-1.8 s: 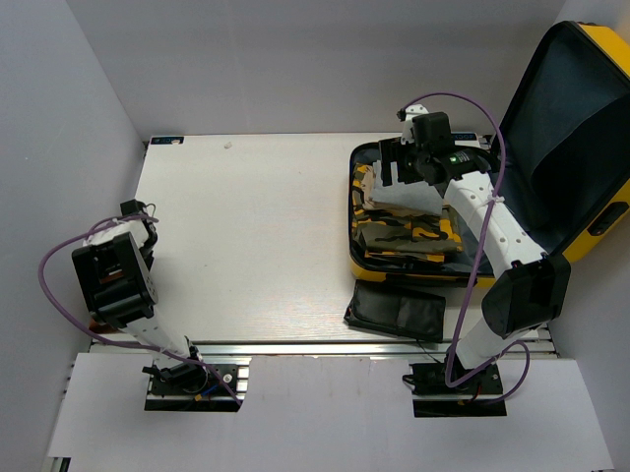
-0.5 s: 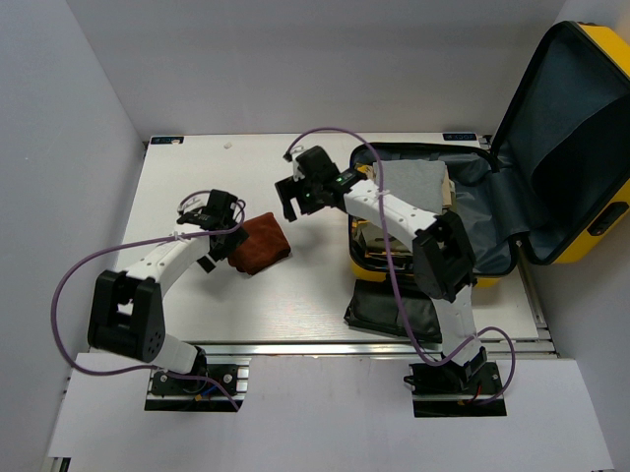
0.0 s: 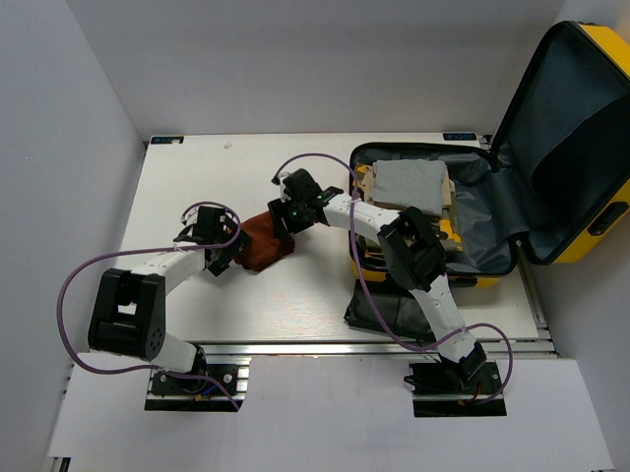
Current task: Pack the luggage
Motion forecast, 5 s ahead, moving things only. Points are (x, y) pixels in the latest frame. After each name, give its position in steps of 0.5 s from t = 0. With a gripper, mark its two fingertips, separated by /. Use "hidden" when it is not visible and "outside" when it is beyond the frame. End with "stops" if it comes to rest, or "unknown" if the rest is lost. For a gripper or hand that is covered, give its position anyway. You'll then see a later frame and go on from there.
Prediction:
rust-brown folded towel: (263, 242) (263, 242) (273, 244) (322, 205) (396, 224) (406, 234) stops
robot's left gripper: (227, 264)/(248, 243) (232, 250)/(250, 230) (257, 239)/(257, 239) (318, 188)/(319, 188) (391, 216)/(393, 216) (381, 223)/(401, 224) (363, 206)/(393, 209) (317, 257)/(347, 260) (323, 268)/(352, 273) (356, 300)/(370, 305) (344, 307)/(344, 307)
robot's right gripper: (275, 236)/(290, 230) (275, 237)/(281, 235) (282, 238)/(283, 238) (333, 200)/(334, 200) (420, 228)/(421, 228) (423, 239)/(436, 241) (422, 218)/(453, 223) (399, 236)/(428, 233) (401, 234)/(431, 230) (413, 211)/(445, 213) (412, 217)/(444, 219)

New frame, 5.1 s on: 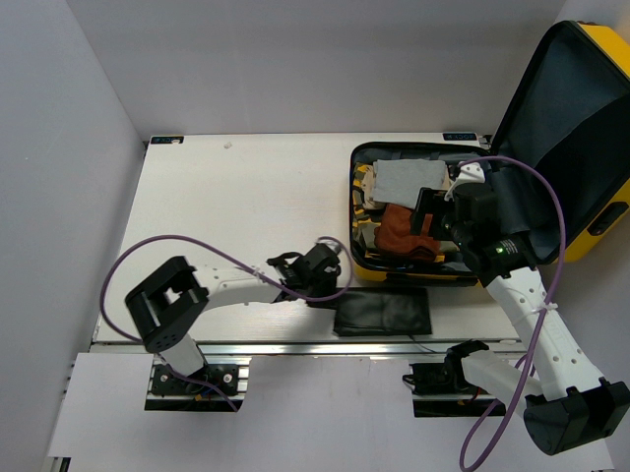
flat black pouch: (382, 312) (317, 299) (316, 299) (317, 299) (324, 298) (324, 296) (325, 291) (326, 274) (366, 227) (451, 179) (491, 193)
robot's left gripper: (337, 306)/(337, 306) (260, 270)/(260, 270) (235, 231)/(260, 223) (256, 321)/(280, 304) (282, 307)/(289, 301) (286, 283)/(290, 280) (285, 276)/(288, 274) (284, 265)/(287, 263) (306, 184)/(328, 178) (309, 175)/(335, 170) (319, 202)/(345, 198)
robot's right gripper: (411, 217)/(442, 219) (344, 238)/(367, 223) (313, 240)/(329, 219) (301, 263)/(310, 239) (295, 290)/(302, 268) (303, 279)/(316, 258) (305, 273)/(321, 259) (309, 254)/(309, 254) (346, 172)/(346, 172) (474, 140)/(474, 140) (501, 164)/(501, 164)

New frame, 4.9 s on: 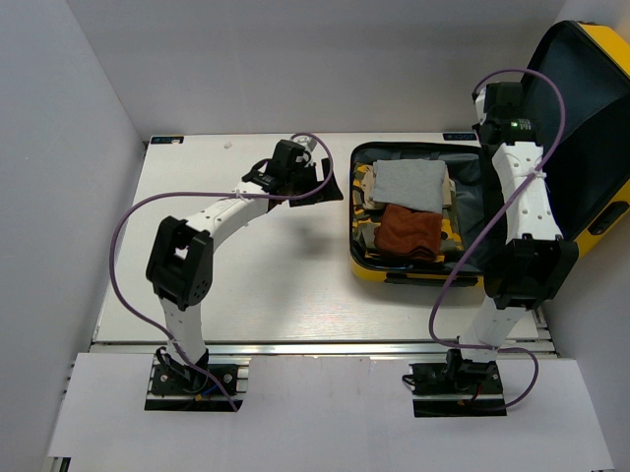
flat black pouch: (494, 192) (470, 201) (474, 203) (474, 204) (474, 204) (474, 204) (474, 204) (474, 204) hidden hidden hidden
yellow Pikachu suitcase: (497, 175) (497, 175) (497, 175) (497, 175) (497, 175) (497, 175) (497, 174) (467, 181) (434, 192) stops
robot's left gripper: (316, 201)/(342, 197) (327, 202)/(352, 199) (329, 200)/(353, 197) (329, 198)/(354, 196) (334, 203)/(358, 201) (336, 208)/(358, 206) (336, 208)/(359, 206) (328, 210)/(352, 205) (237, 204)/(265, 185) (292, 211)/(317, 199) (323, 202)/(347, 194)
robot's right gripper: (507, 155)/(507, 155) (471, 187)/(471, 187) (471, 180)/(492, 175) (482, 131)/(518, 119) (572, 88)/(608, 65) outside outside (470, 103)/(481, 93) (393, 147)/(422, 119) (507, 145)/(540, 156) (540, 205)/(568, 225)

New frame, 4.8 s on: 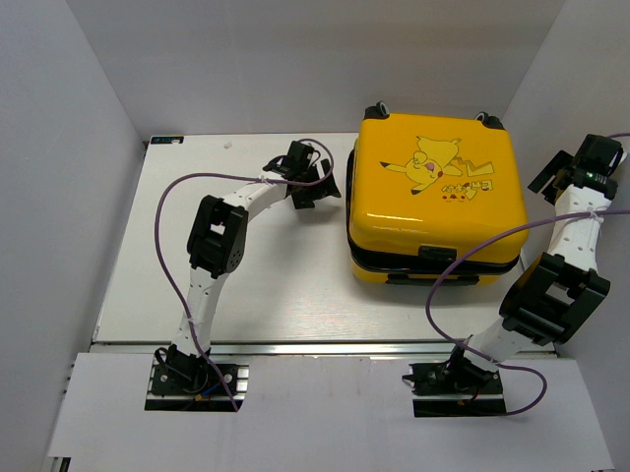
yellow Pikachu suitcase: (435, 197) (430, 196) (413, 195) (377, 194) (352, 195) (347, 196) (299, 197) (295, 196) (293, 196) (310, 181) (320, 173)
robot's left gripper: (315, 205)/(339, 196) (322, 199)/(347, 190) (307, 204)/(332, 197) (259, 204)/(287, 198) (241, 204)/(269, 199) (224, 198)/(252, 188) (170, 232)/(195, 203) (189, 293)/(210, 264) (206, 275)/(227, 249) (239, 229)/(241, 227) (241, 186)/(244, 185)
robot's right gripper: (540, 192)/(569, 211) (528, 207)/(555, 224) (496, 189)/(525, 197) (443, 176)/(471, 176) (437, 194)/(468, 198) (433, 222)/(461, 231) (340, 282)/(361, 269) (374, 205)/(403, 202) (386, 123)/(416, 122) (391, 157)/(416, 155) (395, 200)/(418, 191)

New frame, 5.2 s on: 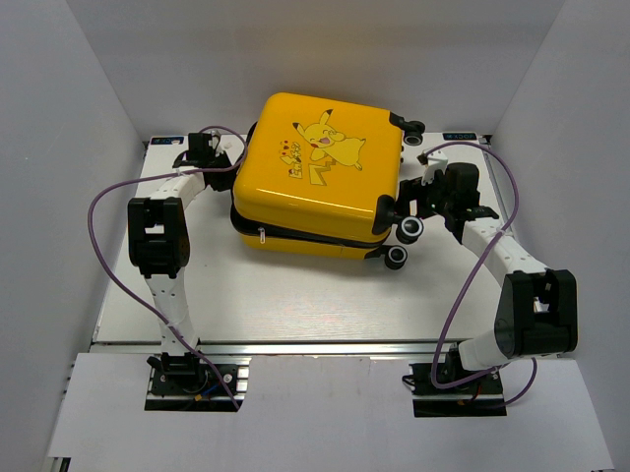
yellow Pikachu suitcase: (317, 177) (309, 169) (307, 167) (310, 173) (309, 176) (309, 176) (307, 174) (310, 169) (312, 161) (311, 156) (305, 155)
robot's left gripper: (239, 185)/(242, 184) (229, 191)/(232, 189) (230, 190)/(233, 188) (229, 200)/(233, 199) (228, 209)/(231, 207) (226, 209)/(230, 208) (226, 207)/(229, 206) (225, 202)/(228, 200) (228, 191)/(231, 189) (228, 188)/(231, 186) (224, 183)/(227, 181)
robot's right gripper: (391, 206)/(414, 198) (379, 155)/(402, 147) (334, 170)/(356, 154) (334, 267)/(355, 251) (344, 239)/(371, 230) (353, 230)/(368, 225) (356, 223)/(356, 223) (394, 209)/(394, 209) (395, 191)/(395, 191) (387, 162)/(387, 162) (371, 156)/(371, 156)

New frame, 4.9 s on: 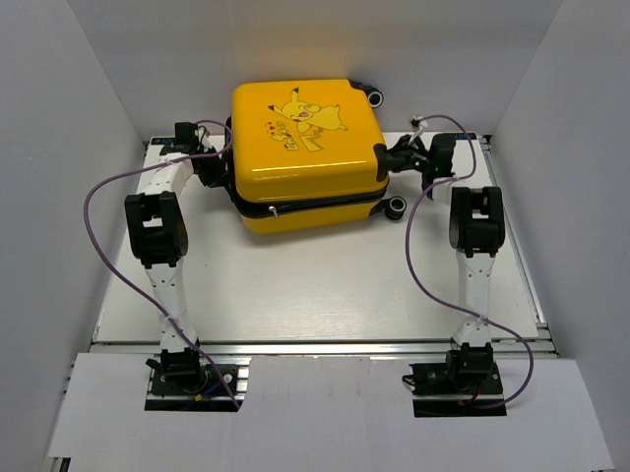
yellow Pikachu suitcase: (307, 155) (298, 155) (291, 187) (301, 197) (301, 200) (287, 201) (268, 197) (265, 194) stops
robot's left gripper: (226, 184)/(229, 183) (219, 180)/(222, 179) (202, 184)/(221, 178) (206, 189)/(230, 178) (170, 112)/(199, 97) (221, 181)/(250, 166) (197, 239)/(228, 220) (210, 286)/(240, 268) (217, 287)/(246, 270) (224, 280)/(247, 267) (224, 279)/(247, 265)
robot's right gripper: (374, 155)/(374, 155) (368, 159)/(368, 159) (357, 228)/(357, 228) (367, 246)/(367, 246) (363, 249)/(363, 249) (339, 253)/(339, 253) (283, 267)/(283, 267) (279, 262)/(279, 262) (278, 261)/(278, 261) (279, 260)/(279, 260) (302, 249)/(302, 249)

